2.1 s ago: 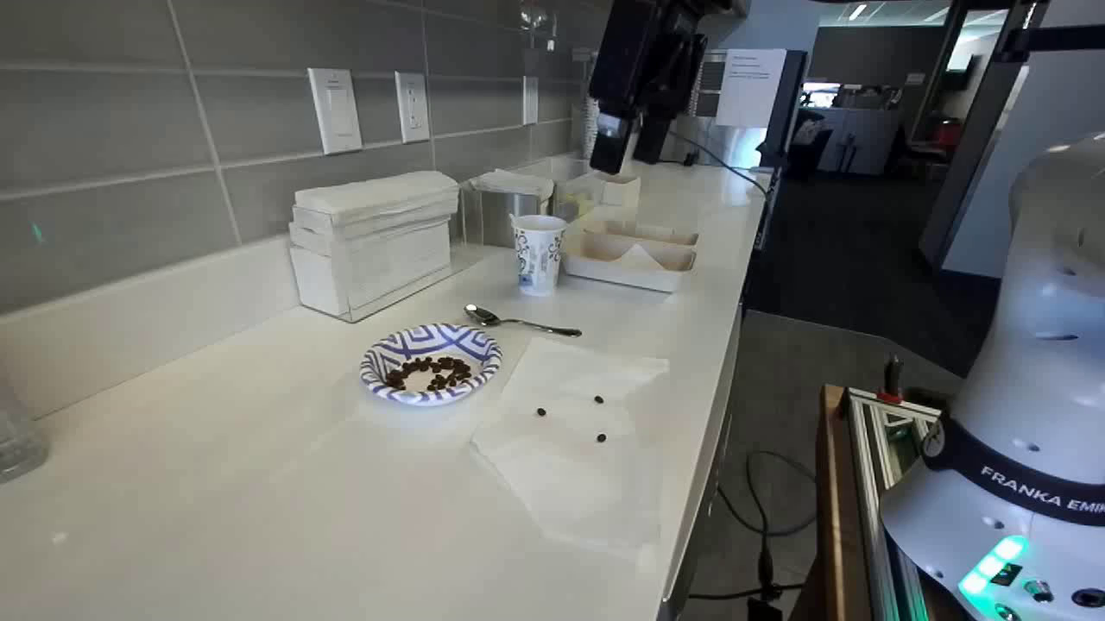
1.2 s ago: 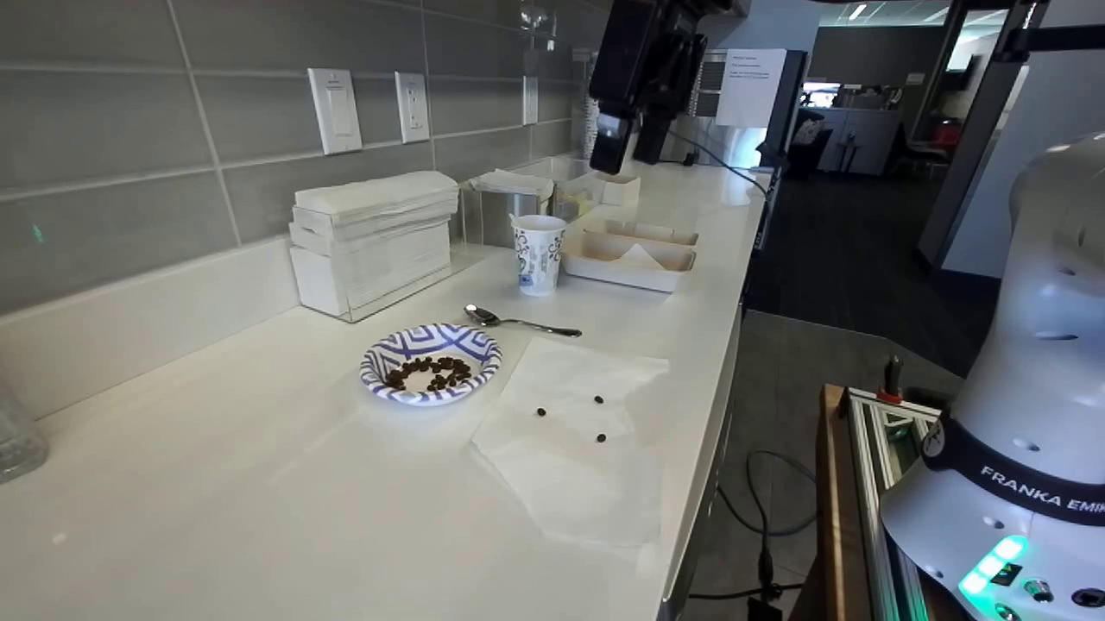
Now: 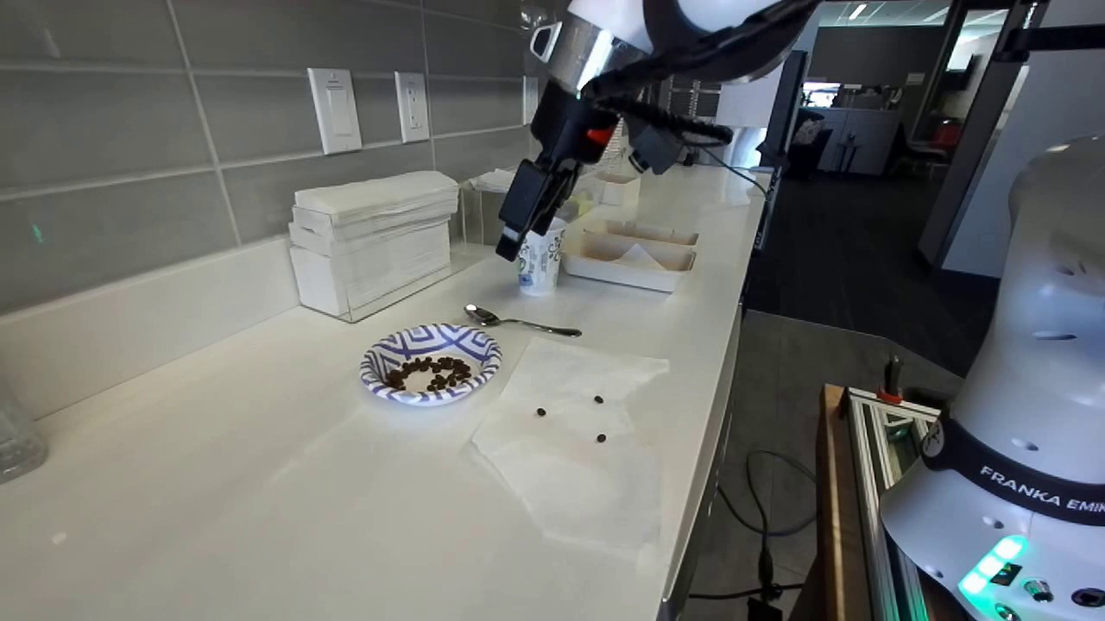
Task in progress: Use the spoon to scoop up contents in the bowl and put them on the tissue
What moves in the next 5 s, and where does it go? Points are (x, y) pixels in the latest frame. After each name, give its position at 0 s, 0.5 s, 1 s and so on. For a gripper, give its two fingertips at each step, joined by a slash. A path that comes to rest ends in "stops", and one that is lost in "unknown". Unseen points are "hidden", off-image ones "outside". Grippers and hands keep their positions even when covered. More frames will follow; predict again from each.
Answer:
gripper: (535, 233)/(507, 257) (537, 258)/(512, 284) (538, 279)/(518, 306) (534, 289)/(514, 317) (533, 288)/(513, 316) (530, 289)/(515, 320) (523, 289)/(510, 320) (520, 291)/(505, 320) (521, 299)/(506, 327) (514, 313)/(505, 328) (513, 323)/(509, 330)

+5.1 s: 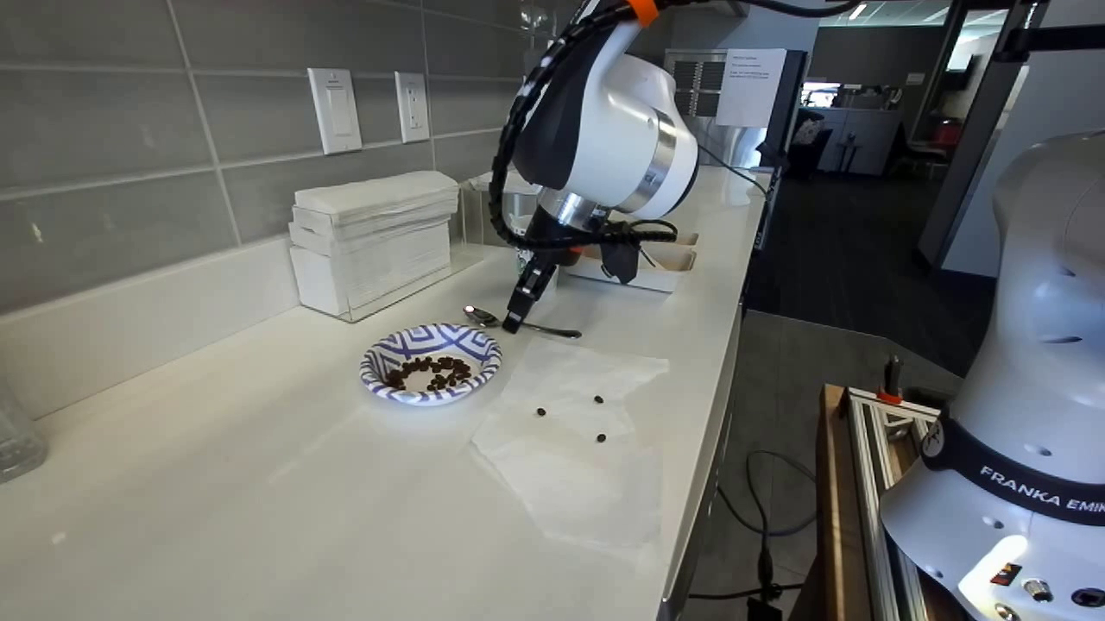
metal spoon: (516, 323) (516, 324) (515, 323) (513, 321) (513, 321) (513, 321) (513, 321) (513, 321) (515, 307) (532, 273) (547, 240)
gripper: (513, 323)/(509, 330) (511, 325)/(510, 328) (511, 325)/(509, 328) (508, 322)/(506, 324) (509, 322)/(508, 325) (509, 322)/(507, 325) (509, 322)/(507, 325) (509, 322)/(507, 325) (507, 313)/(506, 315) (524, 273)/(523, 276) (551, 232)/(551, 235)

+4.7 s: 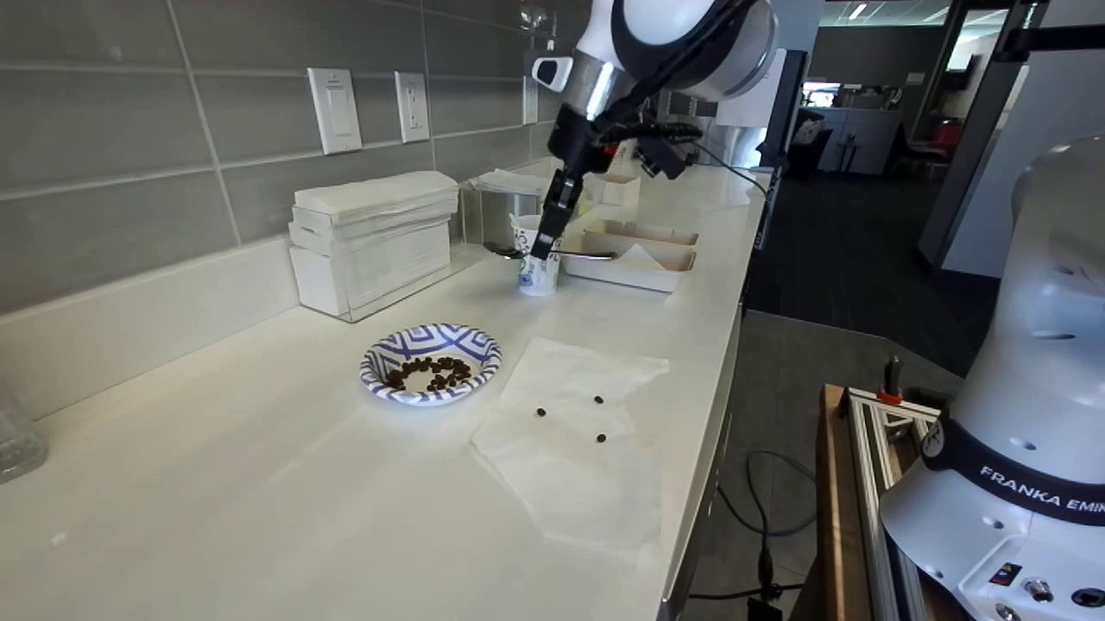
metal spoon: (546, 254) (549, 228) (519, 253) (503, 279) (486, 310) (471, 329) (467, 334) (477, 334) stops
gripper: (539, 253)/(539, 255) (545, 226)/(545, 229) (509, 253)/(509, 258) (498, 279)/(498, 284) (484, 311)/(483, 317) (464, 329)/(464, 335) (461, 333)/(461, 338) (475, 334)/(474, 339) stops

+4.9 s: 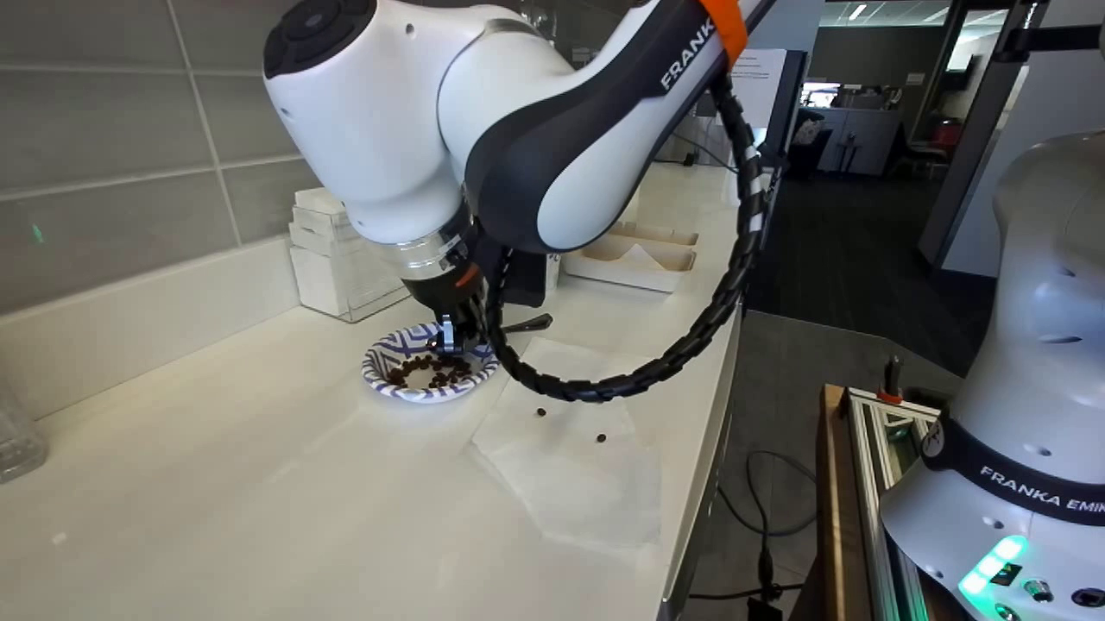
metal spoon: (482, 335) (475, 339) (461, 352) (447, 363) (439, 366) (430, 372) (420, 377) (412, 380) (415, 370) (470, 350) (525, 330)
blue patterned paper bowl: (432, 362) (430, 362) (429, 363) (426, 365) (416, 368) (404, 372) (393, 376) stops
coffee bean: (435, 364) (430, 366) (415, 374) (401, 382) (393, 387) (384, 391) (376, 395) (369, 397) (372, 387) (426, 365) (480, 343)
coffee bean: (421, 364) (420, 364) (406, 372) (392, 380) (384, 385) (376, 390) (367, 395) (360, 397) (363, 387) (417, 365) (471, 343)
gripper: (477, 332)/(477, 337) (471, 338)/(471, 344) (456, 348)/(456, 354) (445, 360)/(445, 366) (435, 366)/(436, 372) (423, 372)/(423, 378) (410, 381)/(409, 387) (411, 384)/(410, 390) (406, 371)/(405, 375) (444, 355)/(443, 359) (520, 334)/(520, 337)

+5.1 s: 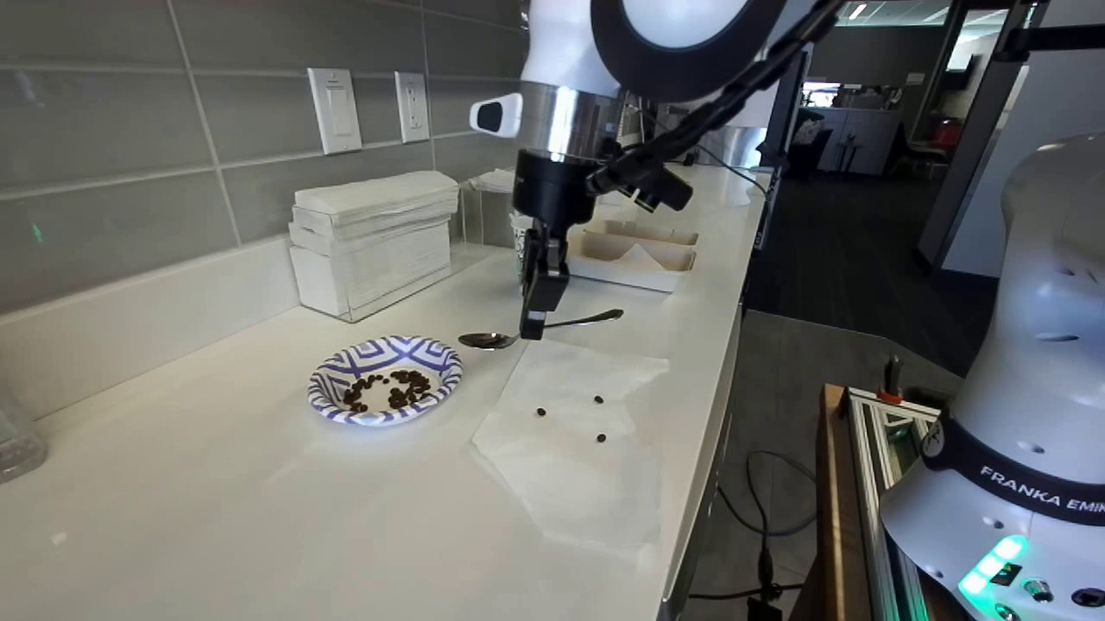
metal spoon: (535, 330) (581, 345) (604, 354) (626, 357) (626, 349) (623, 345) (621, 345) (614, 340) (589, 326) (550, 316) (517, 313)
coffee bean: (490, 343) (539, 361) (561, 373) (584, 377) (583, 372) (578, 372) (575, 389) (572, 398) stops
coffee bean: (482, 343) (531, 361) (552, 373) (575, 377) (574, 373) (569, 374) (566, 378) (554, 387) (546, 393) stops
gripper: (530, 333)/(531, 336) (582, 348)/(583, 351) (595, 356)/(597, 361) (622, 359)/(623, 364) (615, 352)/(616, 358) (613, 341)/(615, 347) (610, 346)/(612, 353) (607, 338)/(609, 345) (592, 317)/(593, 324) (541, 319)/(540, 324) (506, 308)/(504, 312)

